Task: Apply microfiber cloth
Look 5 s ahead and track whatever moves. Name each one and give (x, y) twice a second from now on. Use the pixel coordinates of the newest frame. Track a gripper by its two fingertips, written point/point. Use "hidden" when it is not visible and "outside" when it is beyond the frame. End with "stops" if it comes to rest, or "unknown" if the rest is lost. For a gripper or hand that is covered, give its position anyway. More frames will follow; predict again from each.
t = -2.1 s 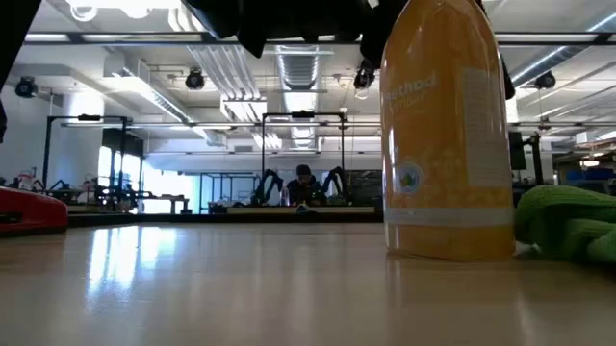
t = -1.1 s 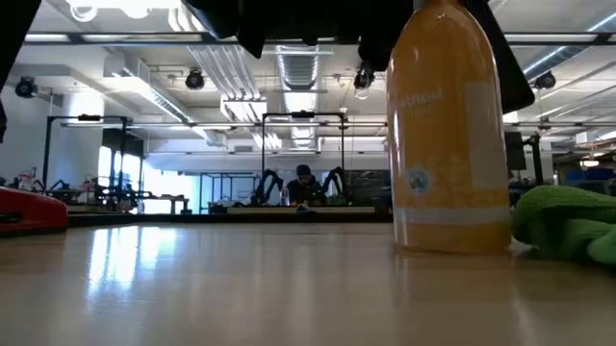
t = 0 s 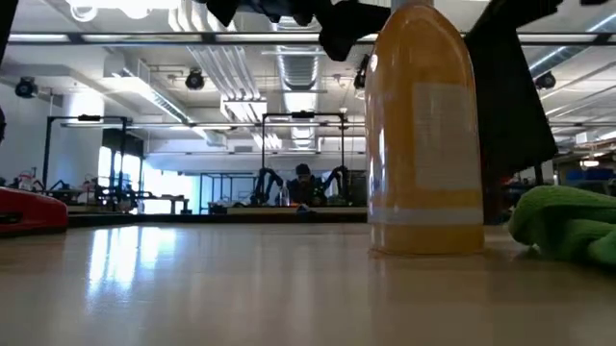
orange spray bottle: (423, 121) (423, 121) (403, 121) (355, 121) (330, 120) (327, 120) (326, 120) (322, 120) (327, 120) (350, 120) (361, 120)
phone in teal case: (500, 111) (532, 124) (526, 138) (466, 138) hidden hidden (409, 127) (431, 151) (471, 158) (514, 148) (481, 108)
left gripper: (419, 0)/(409, 14) (364, 14)/(379, 55) (319, 42)/(348, 97) (287, 42)/(308, 105) (276, 24)/(287, 74) (278, 7)/(285, 28) (262, 0)/(278, 12) (221, 0)/(241, 34) (229, 30)/(230, 72) (275, 84)/(252, 111) (265, 32)/(250, 39)
right gripper: (486, 58)/(472, 62) (519, 84)/(501, 82) (514, 102)/(493, 99) (446, 99)/(443, 104) (396, 89)/(404, 98) (374, 80)/(380, 88) (385, 95)/(394, 101) (417, 111)/(430, 121) (453, 101)/(469, 118) (489, 81)/(508, 100) (481, 56)/(496, 72)

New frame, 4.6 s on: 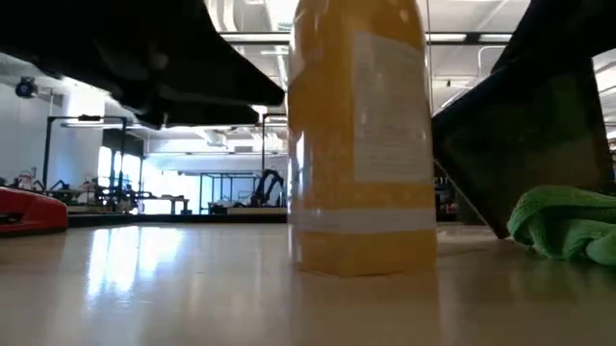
orange spray bottle: (361, 120) (361, 120) (361, 120) (361, 120) (375, 120) (392, 120) (399, 120) stops
phone in teal case: (524, 147) (471, 98) (445, 37) (450, 38) (458, 35) (464, 27) (466, 24) (466, 25) (465, 26) hidden hidden
left gripper: (284, 96)/(259, 117) (260, 16)/(248, 20) (294, 0)/(285, 0) (319, 0)/(313, 19) (342, 0)/(335, 15) (366, 0)/(357, 4) (375, 0)/(366, 0) (375, 0)/(366, 0) (376, 0)/(367, 0) (380, 0)/(371, 0) (384, 0)/(375, 0)
right gripper: (496, 77)/(515, 96) (477, 51)/(491, 66) (449, 40)/(459, 52) (462, 44)/(473, 56) (467, 47)/(477, 59) (467, 49)/(474, 61) (466, 50)/(473, 62) (466, 50)/(472, 62) (463, 47)/(470, 59) (456, 30)/(464, 41) (449, 13)/(458, 23)

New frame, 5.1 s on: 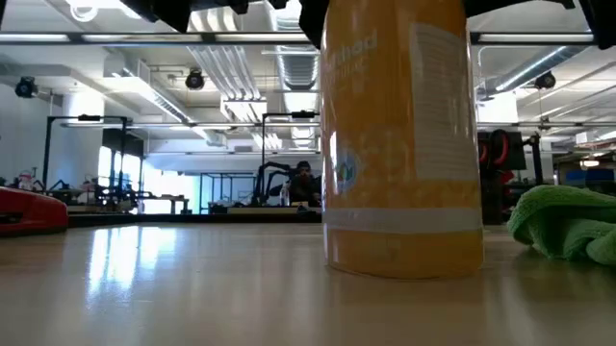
orange spray bottle: (399, 120) (408, 120) (417, 120) (417, 120) (417, 123) (424, 126) (431, 126) (434, 125) stops
phone in teal case: hidden hidden hidden (476, 12) (484, 9) hidden hidden hidden hidden hidden (520, 12)
left gripper: (385, 0)/(375, 0) (387, 0)/(378, 0) (390, 0)/(380, 0) (390, 0)/(380, 2) (381, 0)/(366, 1) (375, 0)/(356, 0) outside outside outside outside outside
right gripper: (448, 10)/(457, 19) (455, 9)/(465, 17) (462, 8)/(474, 15) (469, 26)/(480, 39) (482, 30)/(492, 46) (495, 25)/(506, 42) (502, 24)/(513, 42) (507, 24)/(519, 43) (511, 6)/(522, 20) (519, 8)/(531, 21) (552, 3)/(564, 6)

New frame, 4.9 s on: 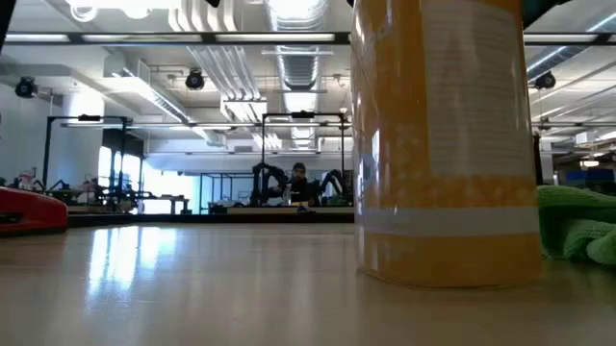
orange spray bottle: (444, 125) (419, 128) (395, 131) (371, 135) (333, 142) (302, 148) (299, 150) (296, 152) stops
phone in teal case: (518, 8) (527, 29) (537, 51) (547, 73) (517, 106) (499, 131) (523, 123) (548, 114) (569, 107) (576, 103) (587, 89)
left gripper: outside outside outside (389, 33)/(361, 40) (348, 60)/(327, 61) (315, 81)/(299, 76) (309, 71)/(295, 69) (303, 62)/(290, 62) (298, 54)/(287, 57) outside outside
right gripper: (549, 0)/(560, 3) (567, 13)/(579, 20) (586, 27)/(597, 36) (604, 40)/(614, 53) (532, 63)/(546, 77) (483, 79)/(499, 94) (529, 66)/(541, 81) (575, 54)/(583, 68) (612, 42)/(614, 57) (614, 38)/(614, 53) outside

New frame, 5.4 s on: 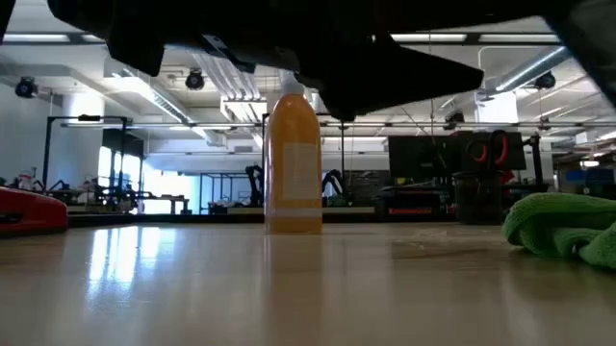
phone in teal case: (599, 40) hidden hidden hidden hidden (587, 222) (572, 218) (557, 214) (537, 217) (519, 226) (509, 229)
green microfiber cloth: (566, 230) (566, 230) (566, 229) (564, 231) (561, 236) (558, 241) (565, 244) (572, 247) (551, 251) (511, 255) (499, 255)
left gripper: (549, 5)/(482, 78) (468, 55)/(427, 101) (392, 90)/(374, 122) (386, 110)/(367, 135) (417, 101)/(386, 127) (448, 91)/(405, 119) (479, 153)/(446, 170) (511, 215)/(486, 221) (467, 245)/(454, 247) (381, 219)/(376, 223) (397, 208)/(392, 211)
right gripper: outside outside (614, 120)/(614, 115) (614, 109)/(614, 102) (614, 91)/(613, 81) (614, 72)/(611, 60) outside outside outside outside outside

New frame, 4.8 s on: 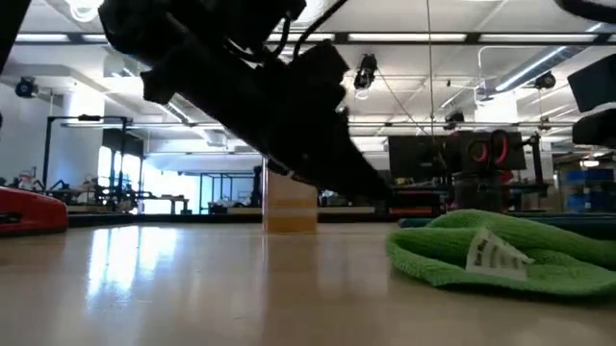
phone in teal case: (518, 227) (511, 230) (522, 220) (528, 202) (518, 155) (465, 94) (438, 56) (493, 50) (491, 62) (503, 132) (510, 174)
green microfiber cloth: (505, 255) (487, 255) (476, 254) (483, 252) (484, 250) (484, 248) (484, 248) (484, 248) (484, 248) (484, 252) (483, 254)
left gripper: (391, 195)/(386, 198) (391, 218)/(385, 222) (375, 227)/(369, 232) (368, 236)/(361, 244) (367, 238)/(360, 247) (357, 218)/(348, 224) (399, 142)/(379, 157) (391, 151)/(386, 160) (356, 119)/(349, 130) (353, 103)/(343, 118) (351, 93)/(340, 111)
right gripper: outside outside (614, 177)/(605, 174) (614, 186)/(578, 164) (574, 137)/(542, 128) (567, 60)/(538, 32) (534, 34)/(510, 0) (597, 0)/(573, 0) outside outside (614, 144)/(611, 120)

